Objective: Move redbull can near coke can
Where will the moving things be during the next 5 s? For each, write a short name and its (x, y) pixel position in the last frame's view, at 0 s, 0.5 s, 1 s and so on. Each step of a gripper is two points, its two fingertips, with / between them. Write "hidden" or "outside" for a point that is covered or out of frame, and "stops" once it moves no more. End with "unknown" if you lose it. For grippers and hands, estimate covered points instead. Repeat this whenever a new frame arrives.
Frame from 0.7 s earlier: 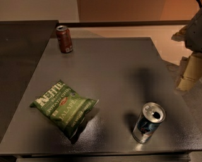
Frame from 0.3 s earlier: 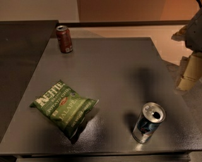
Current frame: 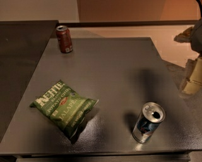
blue and silver Red Bull can: (148, 123) (148, 123) (148, 123) (148, 123) (148, 123) (148, 123) (148, 123) (147, 120) (146, 109) (140, 90) (128, 63)
robot gripper: (175, 40)/(181, 96) (178, 47)/(192, 109) (172, 59)/(191, 126) (162, 72)/(185, 143) (153, 79)/(177, 150) (146, 84)/(168, 150) (140, 89)/(158, 150) (140, 100)/(150, 134) (139, 94)/(145, 117) (136, 75)/(138, 96) (129, 48)/(124, 65)

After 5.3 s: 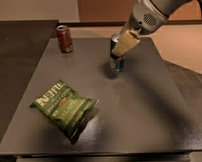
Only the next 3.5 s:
blue and silver Red Bull can: (118, 53) (103, 46) (93, 42) (86, 40) (81, 40) (80, 41) stops
robot gripper: (117, 39)/(112, 53) (101, 33)/(97, 45) (91, 30)/(87, 40) (84, 28)/(79, 37) (79, 28)/(75, 37) (78, 30)/(74, 38) (78, 30)/(73, 39) (78, 30)/(72, 39)

